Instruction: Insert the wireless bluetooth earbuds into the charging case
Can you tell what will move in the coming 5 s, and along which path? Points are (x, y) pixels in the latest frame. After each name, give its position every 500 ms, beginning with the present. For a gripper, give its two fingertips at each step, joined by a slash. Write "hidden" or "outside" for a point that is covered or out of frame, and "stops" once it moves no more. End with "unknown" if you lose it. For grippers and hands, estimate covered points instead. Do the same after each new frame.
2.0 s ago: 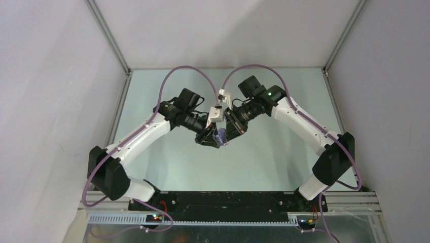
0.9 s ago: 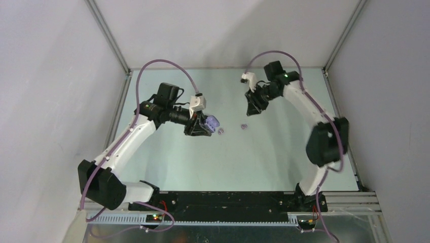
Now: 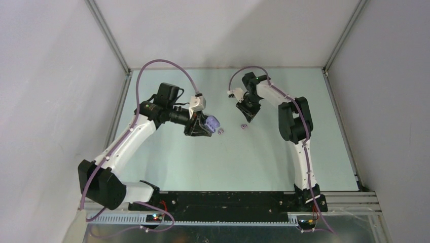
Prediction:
robot's right gripper: (249, 122)/(251, 120) (248, 130)/(249, 128) (242, 134)/(243, 132) (246, 126)/(248, 124) (245, 126)/(247, 126) (243, 132)/(246, 132) (243, 130)/(246, 130) (245, 126)/(247, 126) (242, 127)/(244, 127) (240, 127)/(242, 127) (238, 128)/(240, 128)

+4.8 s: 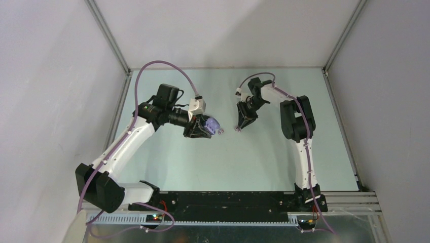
purple charging case: (212, 126) (212, 126) (213, 126) (216, 122) (220, 120) (220, 122) (220, 125) (220, 126) (220, 126) (220, 121) (220, 116)
purple earbud: (238, 129) (237, 130) (242, 123) (235, 109) (223, 102) (220, 110) (218, 118) (217, 121) (217, 121) (218, 117) (219, 112)
robot's left gripper: (212, 131)/(212, 136) (212, 131)/(212, 136) (213, 131)/(213, 136) (219, 124)/(220, 128) (223, 126)/(222, 130) (223, 130)/(222, 134) (222, 132)/(221, 136) (221, 132)/(220, 136) (221, 133)/(220, 137) (221, 131)/(220, 135) (225, 123)/(226, 126)
robot's right gripper: (239, 128)/(241, 128) (238, 129)/(239, 129) (243, 122)/(243, 122) (252, 90)/(252, 90) (223, 102)/(223, 102) (224, 103)/(224, 102) (221, 114)/(221, 114) (219, 119)/(219, 118) (218, 120)/(218, 120) (219, 120)/(219, 120) (222, 112)/(222, 112)

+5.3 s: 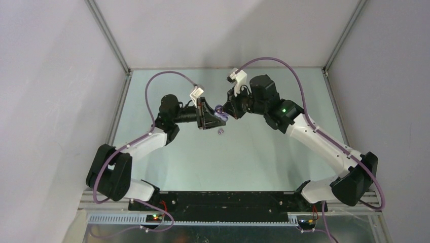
purple charging case: (221, 113) (221, 112) (221, 113) (221, 112) (219, 111) (217, 110) (216, 111) (215, 115) (216, 120) (216, 125) (216, 127)
purple earbud: (219, 109) (219, 107) (219, 107) (218, 107) (217, 106) (216, 107) (215, 109) (214, 113) (214, 118) (214, 123) (214, 125)
robot's left gripper: (226, 120)/(226, 123) (226, 118)/(227, 120) (226, 119)/(227, 121) (225, 118)/(226, 120) (225, 117)/(225, 119) (223, 116)/(223, 119) (221, 116)/(221, 119) (220, 121)/(221, 124) (220, 126)/(220, 131) (219, 128)/(219, 133) (218, 130)/(219, 135)
robot's right gripper: (222, 108)/(222, 108) (222, 106)/(222, 106) (220, 108)/(220, 108) (219, 107)/(219, 107) (218, 107)/(218, 107) (216, 108)/(216, 108) (220, 112)/(221, 110) (217, 113)/(218, 111) (216, 115)/(216, 114) (213, 118)/(213, 117) (211, 120)/(211, 120)

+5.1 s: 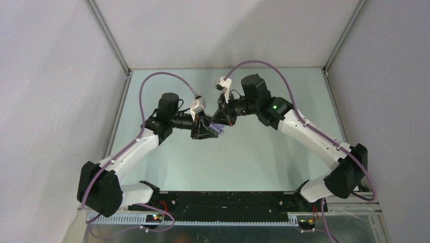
purple charging case: (216, 127) (214, 123) (206, 118) stops
purple earbud: (214, 125) (212, 122) (204, 118) stops
robot's left gripper: (218, 131)/(219, 135) (217, 127)/(217, 132) (206, 121)/(207, 127) stops
robot's right gripper: (210, 121)/(210, 121) (221, 108)/(225, 99) (227, 104)/(235, 94) (219, 124)/(227, 118) (222, 127)/(225, 123) (218, 122)/(219, 121) (222, 129)/(224, 127) (222, 132)/(224, 129) (220, 129)/(222, 127) stops

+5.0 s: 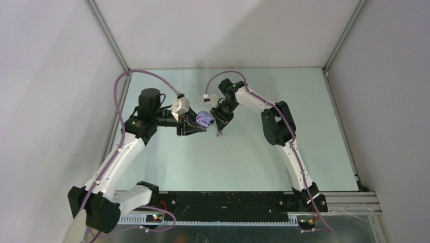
purple earbud: (219, 134) (220, 135) (221, 138) (221, 136) (221, 136) (222, 136) (222, 136) (223, 136) (223, 136) (229, 125) (235, 113)
robot's right gripper: (219, 131)/(221, 129) (220, 134)/(222, 132) (221, 135)/(222, 135) (224, 131)/(224, 131) (221, 132)/(222, 130) (222, 134)/(222, 132) (224, 134)/(225, 133) (224, 135)/(224, 134) (223, 133)/(223, 133) (232, 122)/(232, 122) (241, 106)/(241, 106)

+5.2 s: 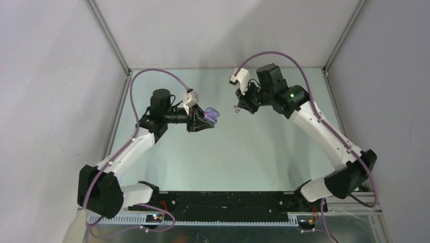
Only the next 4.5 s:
purple charging case: (211, 115) (214, 122) (214, 127) (214, 128) stops
purple earbud: (208, 115) (211, 122) (211, 125) (210, 127) hidden hidden hidden (212, 130) hidden (212, 129)
purple earbud: (236, 109) (227, 116) (217, 127) (216, 130) (215, 132) stops
robot's left gripper: (214, 121)/(214, 125) (217, 129)/(217, 133) (217, 132)/(216, 137) stops
robot's right gripper: (239, 105)/(239, 105) (228, 113)/(228, 113) (222, 125)/(222, 125) (220, 128)/(220, 128) (220, 129)/(220, 129) (217, 131)/(217, 131) (220, 133)/(221, 126) (221, 125)/(221, 124) (221, 125)/(221, 125) (224, 120)/(224, 120)

